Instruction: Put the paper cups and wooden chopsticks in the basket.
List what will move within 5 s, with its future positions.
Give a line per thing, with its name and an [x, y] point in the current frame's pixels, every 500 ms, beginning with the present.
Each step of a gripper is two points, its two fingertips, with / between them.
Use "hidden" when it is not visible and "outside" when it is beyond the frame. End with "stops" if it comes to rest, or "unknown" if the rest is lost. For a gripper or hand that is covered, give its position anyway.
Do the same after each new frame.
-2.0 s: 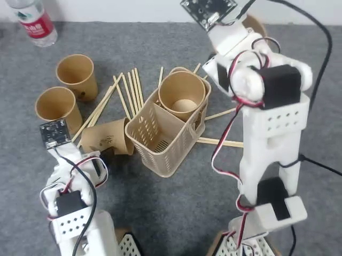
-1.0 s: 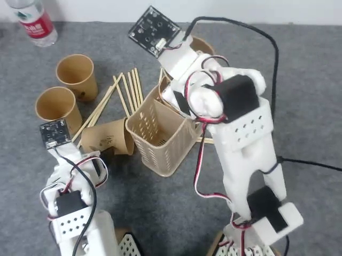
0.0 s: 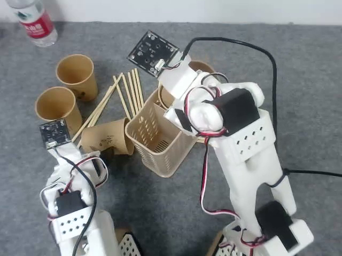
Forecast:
brown paper cup: [190, 88] [184, 90] [183, 91] [182, 94] stops
right gripper: [169, 103]/[174, 100] [166, 103]/[171, 100] [166, 103]/[170, 100] [166, 106]/[170, 103] [164, 109]/[173, 102] [162, 108]/[176, 99] [161, 99]/[178, 89] [166, 89]/[186, 78] [194, 76]/[215, 66] [243, 66]/[266, 61] [263, 84]/[286, 81]

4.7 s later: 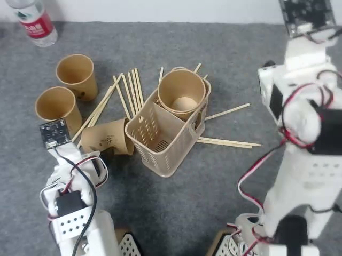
brown paper cup: [108, 138] [108, 137] [108, 137] [108, 137] [108, 137] [108, 137] [108, 138] [108, 138] [108, 138] [104, 139] [99, 140]
left gripper: [92, 154]/[113, 147] [93, 153]/[114, 147] [93, 153]/[115, 146] [93, 153]/[115, 146] [93, 153]/[115, 146] [88, 149]/[111, 143] [90, 144]/[120, 141] [96, 142]/[129, 141] [97, 143]/[128, 141] [96, 143]/[117, 141] [94, 141]/[103, 140]
right gripper: [267, 62]/[291, 60] [261, 98]/[283, 95] [253, 124]/[274, 121] [245, 134]/[264, 131] [241, 142]/[256, 140] [241, 141]/[253, 141] stops

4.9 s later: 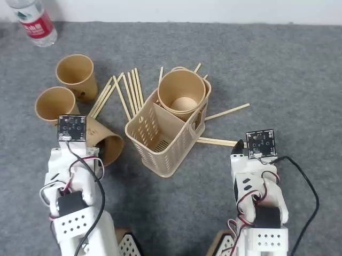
brown paper cup: [182, 97] [182, 97] [182, 97] [182, 97] [182, 97] [182, 97] [182, 97] [182, 97] [182, 96] [186, 95] [190, 94]
brown paper cup: [98, 140] [103, 139] [106, 137] [105, 133] [99, 119] [106, 99] [139, 82] [167, 74] [190, 70] [190, 78] [191, 87]
brown paper cup: [182, 99] [182, 99] [182, 99] [182, 99] [182, 99] [182, 99] [182, 99] [182, 99] [182, 99] [186, 98] [190, 96]
beige plastic basket: [169, 125] [169, 125] [169, 125] [169, 125] [169, 125] [169, 125] [169, 125] [169, 125] [169, 124] [173, 123] [176, 121]
left gripper: [94, 142]/[104, 140] [92, 140]/[100, 140] [89, 137]/[94, 137] [83, 132]/[89, 133] [70, 114]/[76, 115] [73, 88]/[78, 88] [107, 66]/[112, 67] [138, 55]/[143, 56] [164, 48]/[169, 50] [166, 62]/[172, 64] [169, 76]/[174, 78]

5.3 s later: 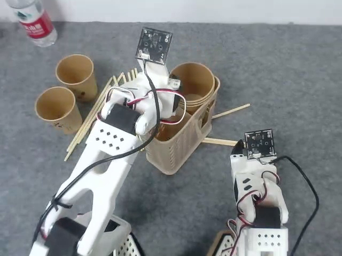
left gripper: [170, 81]/[175, 83] [169, 81]/[184, 84] [176, 70]/[206, 78] [183, 74]/[216, 82] [189, 81]/[223, 91] [192, 79]/[222, 90] [165, 52]/[195, 61] [91, 33]/[124, 37] [38, 42]/[70, 42] [47, 63]/[78, 64] [70, 72]/[99, 76]

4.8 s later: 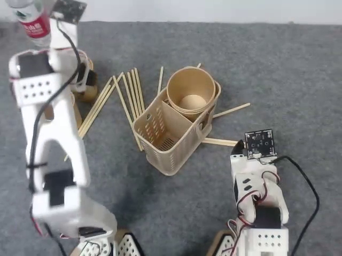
brown paper cup: [77, 77] [77, 77] [77, 77] [77, 77] [77, 77] [74, 72] [83, 66] [114, 69] [146, 72] [169, 75] [181, 78]
left gripper: [67, 74]/[96, 76] [75, 71]/[103, 75] [80, 73]/[107, 79] [82, 80]/[108, 87] [85, 82]/[103, 88] [84, 73]/[91, 75] [95, 67]/[101, 69] [125, 77]/[131, 80] [156, 88]/[161, 90] [178, 95]/[184, 98] [188, 98]/[193, 101]

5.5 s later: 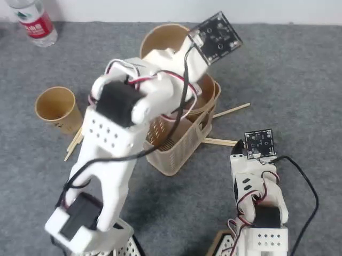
brown paper cup: [168, 56] [187, 74] [191, 84] [189, 82] [191, 91] stops
left gripper: [175, 75]/[181, 78] [193, 93]/[198, 95] [195, 101]/[202, 104] [190, 96]/[209, 110] [181, 63]/[213, 79] [185, 60]/[216, 73] [184, 56]/[216, 67] [112, 53]/[144, 59] [60, 69]/[90, 74] [55, 88]/[83, 93] [58, 103]/[84, 108]

